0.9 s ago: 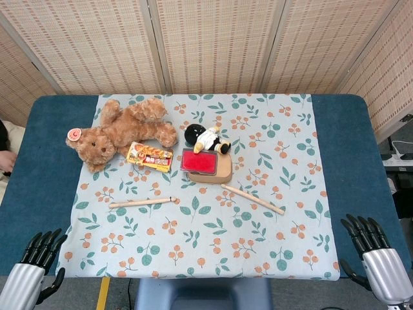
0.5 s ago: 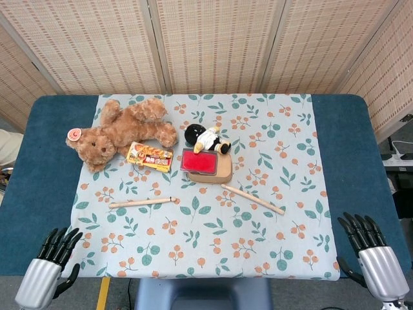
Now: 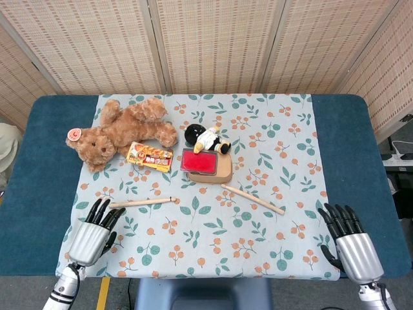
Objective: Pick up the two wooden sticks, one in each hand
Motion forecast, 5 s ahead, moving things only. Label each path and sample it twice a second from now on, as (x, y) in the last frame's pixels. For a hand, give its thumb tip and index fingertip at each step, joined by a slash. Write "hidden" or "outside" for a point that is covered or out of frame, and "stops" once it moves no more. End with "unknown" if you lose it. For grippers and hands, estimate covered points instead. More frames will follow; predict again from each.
left robot hand: (115, 232)/(125, 209) (125, 220)/(133, 197) (128, 215)/(136, 196) (126, 214)/(131, 196) (126, 213)/(130, 197) (129, 212)/(134, 199) (129, 212)/(133, 201) (123, 214)/(126, 202) (118, 214)/(122, 203) stops
right robot hand: (322, 245)/(319, 209) (310, 243)/(303, 208) (311, 241)/(303, 205) (314, 242)/(307, 205) (315, 243)/(307, 207) (314, 243)/(305, 207) (299, 232)/(290, 198) (279, 218)/(273, 192) (267, 209)/(263, 191) (266, 209)/(263, 194) (266, 210)/(263, 197)

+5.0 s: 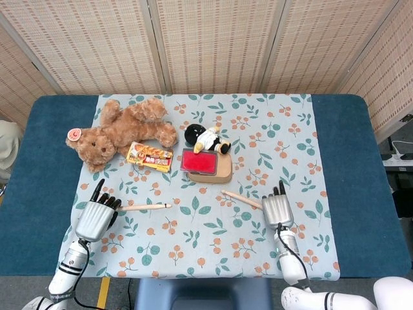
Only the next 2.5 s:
wooden stick with dark mark: (138, 207) (138, 207) (137, 207) (144, 203) (157, 206) (165, 209)
plain wooden stick: (253, 203) (254, 206) (252, 205) (230, 211) (212, 216) (201, 219)
left robot hand: (117, 212)/(120, 202) (117, 212)/(120, 202) (116, 212)/(119, 201) (125, 211)/(127, 201) (136, 214)/(138, 204) (142, 216)/(145, 206)
right robot hand: (266, 210)/(263, 197) (266, 211)/(265, 199) (265, 211)/(264, 199) (250, 219)/(247, 205) (234, 222)/(231, 209) (225, 224)/(221, 211)

